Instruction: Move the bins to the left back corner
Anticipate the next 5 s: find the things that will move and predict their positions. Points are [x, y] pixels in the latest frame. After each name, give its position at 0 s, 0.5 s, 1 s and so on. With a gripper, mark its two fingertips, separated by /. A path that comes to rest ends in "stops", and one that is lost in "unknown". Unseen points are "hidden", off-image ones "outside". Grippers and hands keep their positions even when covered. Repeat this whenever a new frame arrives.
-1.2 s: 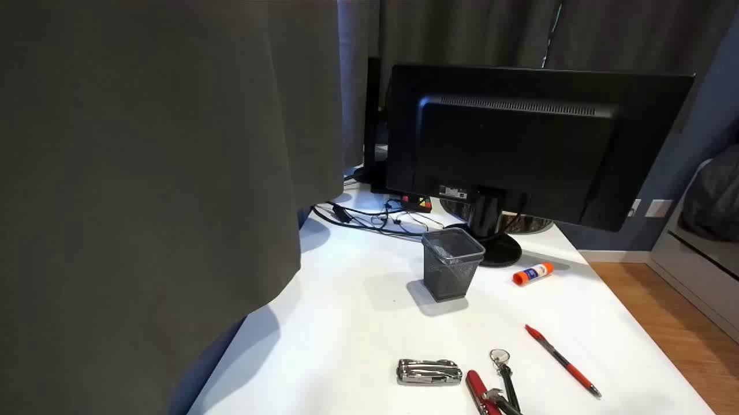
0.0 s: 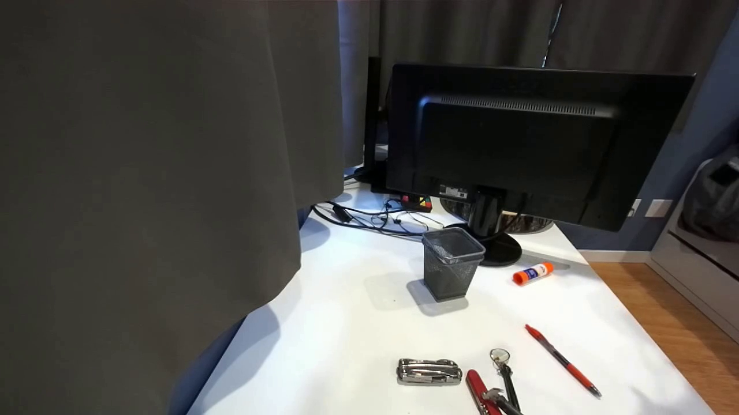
black mesh bin: [450, 264] [450, 264] [450, 264] [450, 264] [450, 264] [450, 264] [446, 256] [429, 237] [405, 222] [389, 225] [391, 262]
gripper: outside/[713, 181] [635, 168]/[601, 172] [637, 187]/[596, 194] [543, 229]/[504, 235] [493, 231]/[457, 229] [485, 245]/[459, 246] [471, 258]/[464, 258] [438, 209]/[436, 209] [405, 181]/[403, 180] [400, 216]/[398, 217] [409, 230]/[407, 230]

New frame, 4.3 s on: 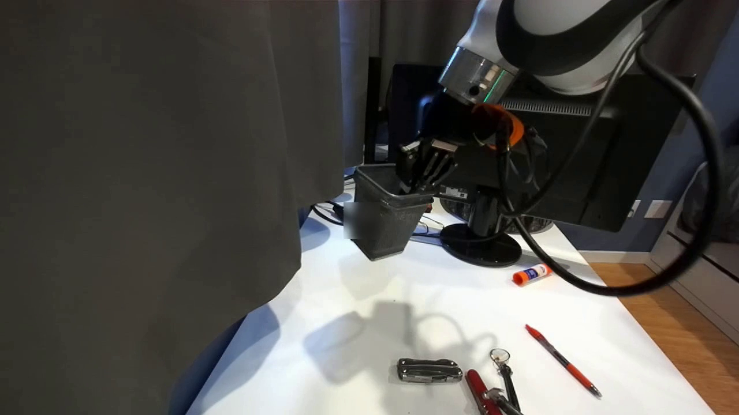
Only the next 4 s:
black mesh bin: [388, 212] [390, 250] [392, 287] [391, 326] [381, 366] [375, 401] [379, 411] [376, 414] [372, 414]
gripper: [405, 203]/[403, 203] [407, 228]/[406, 229] [411, 240]/[409, 241] [370, 306]/[369, 309] [347, 363]/[346, 367] [370, 374]/[369, 378] [374, 383]/[373, 387] [369, 397]/[368, 408] [373, 347]/[366, 391]

